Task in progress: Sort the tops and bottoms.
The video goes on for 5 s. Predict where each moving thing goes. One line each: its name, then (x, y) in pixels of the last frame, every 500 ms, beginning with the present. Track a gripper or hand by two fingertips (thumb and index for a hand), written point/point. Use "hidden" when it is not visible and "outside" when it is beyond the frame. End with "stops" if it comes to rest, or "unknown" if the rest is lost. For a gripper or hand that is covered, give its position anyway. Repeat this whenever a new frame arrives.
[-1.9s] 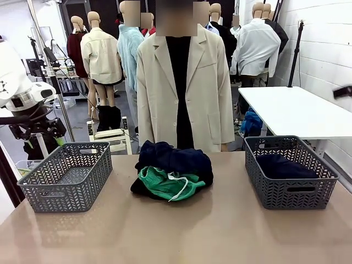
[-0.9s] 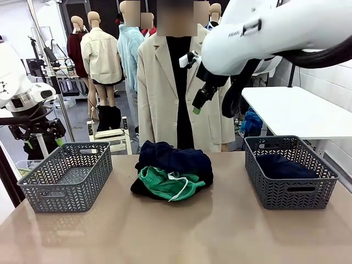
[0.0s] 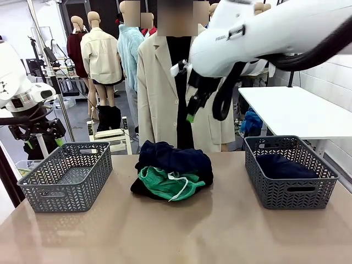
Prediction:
navy blue garment: (174, 160) (174, 160) (174, 160) (174, 160) (174, 160) (174, 158) (175, 141) (191, 97) (199, 63) (199, 62) (194, 63)
green drawstring shorts: (170, 183) (170, 183) (170, 183) (170, 183) (170, 183) (170, 183) (172, 177) (173, 180) (177, 201) stops
hand on the right: (222, 152)/(225, 157) (222, 152)/(225, 157) (223, 152)/(225, 157) (223, 152)/(225, 157) (223, 152)/(225, 157) (223, 152)/(225, 157) (223, 152)/(225, 157) (223, 152)/(226, 157) (231, 151)/(238, 151) (253, 121)/(263, 119) (261, 106)/(271, 103)
robot's right gripper: (200, 110)/(188, 121) (189, 144)/(180, 152) (186, 149)/(178, 156) (184, 155)/(178, 163) (182, 158)/(180, 161) (181, 155)/(181, 156) (185, 116)/(184, 117) (193, 49)/(192, 50) outside stops

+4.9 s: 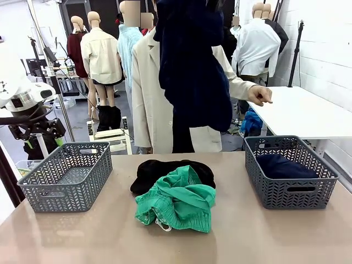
navy blue garment: (194, 63) (195, 64) (193, 64) (237, 64) (275, 70) (286, 101) (289, 122) (288, 118) (283, 140) (284, 152) (284, 152)
robot's right gripper: outside outside outside outside outside (299, 51)/(297, 52) (296, 75)/(295, 76) (298, 70)/(296, 71) (288, 110)/(287, 110) (281, 139)/(280, 140) (291, 132)/(282, 135)

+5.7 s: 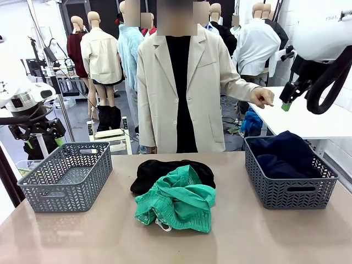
hand on the right: (263, 108)/(273, 106) (263, 111)/(273, 109) (235, 150)/(241, 151) (223, 151)/(226, 156) stops
robot's left gripper: (60, 145)/(35, 146) (60, 145)/(35, 146) (60, 145)/(35, 146) (60, 145)/(35, 146) (61, 145)/(36, 146) (109, 136)/(90, 128) (127, 139)/(111, 129) (151, 153)/(138, 141) (168, 182)/(156, 169) (169, 197)/(158, 183) (169, 198)/(158, 189)
robot's right gripper: (307, 101)/(285, 110) (306, 103)/(284, 112) (308, 103)/(285, 111) outside outside outside stops

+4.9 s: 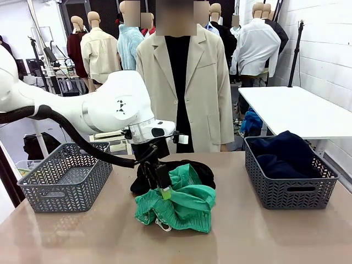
green drawstring shorts: (177, 200) (176, 201) (176, 202) (176, 201) (172, 191) (165, 154) (157, 99) (155, 88) (153, 76) (151, 67) (151, 67)
hand on the right: (222, 152)/(224, 157) (222, 152)/(224, 157) (222, 152)/(224, 157) (222, 153)/(225, 157) (222, 153)/(225, 157) (223, 153)/(225, 157) (226, 150)/(229, 154) (242, 133)/(247, 135) (257, 117)/(264, 117) (269, 103)/(277, 100) (265, 103)/(273, 101)
robot's left gripper: (168, 199)/(157, 189) (171, 203)/(160, 194) (168, 207)/(161, 200) (165, 205)/(163, 203) (164, 190)/(163, 189) (155, 138)/(154, 138) (145, 56)/(145, 56) (134, 16)/(134, 16) (140, 26)/(139, 26) (140, 23)/(139, 23) (140, 23)/(139, 23)

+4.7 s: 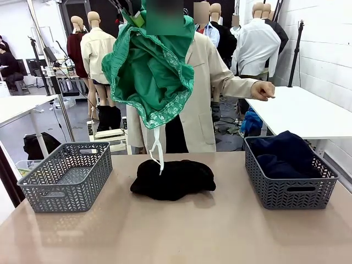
green drawstring shorts: (151, 67) (151, 67) (153, 66) (226, 64) (261, 80) (256, 71) (274, 77) (289, 88) (290, 121) (292, 147) (292, 147)
hand on the left: (143, 155)/(140, 160) (142, 156)/(139, 161) (149, 155)/(146, 160) (154, 155)/(151, 160) stops
hand on the right: (267, 101)/(275, 97) (264, 105)/(272, 103) (266, 108)/(274, 107) (268, 108)/(277, 106) (270, 106)/(279, 105) (272, 106)/(280, 104) (271, 106)/(280, 105) (271, 107)/(280, 105) outside outside outside
robot's left gripper: (140, 23)/(139, 23) (140, 23)/(139, 23) (148, 22)/(147, 22) (225, 19)/(224, 18) (263, 45)/(262, 45) (252, 30)/(251, 29) (259, 34)/(258, 33) (295, 50)/(294, 49) (297, 105)/(297, 105) (289, 138)/(289, 137) (291, 136)/(291, 136)

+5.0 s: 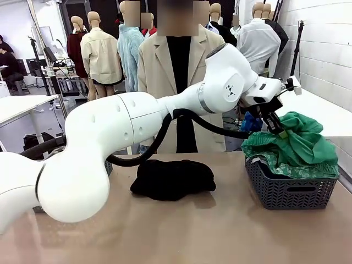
green drawstring shorts: (292, 147) (292, 156) (292, 162) (294, 164) stops
gray plastic basket: (290, 173) (291, 174) (293, 175) (294, 178) stops
hand on the right: outside outside (269, 107)/(278, 106) (270, 107)/(278, 106) (270, 107)/(279, 106) (270, 108)/(279, 106) (269, 108)/(278, 107) (261, 120)/(268, 121) (239, 144)/(243, 147) (225, 152)/(228, 156) (224, 152)/(227, 157)
robot's left gripper: (291, 136)/(291, 136) (288, 171)/(288, 171) (283, 190)/(283, 189) (288, 187)/(289, 179) (284, 157)/(282, 141) (250, 134)/(237, 122) (232, 149)/(216, 141) (231, 149)/(215, 141) (232, 149)/(216, 141) (193, 127)/(177, 121) (119, 139)/(98, 138)

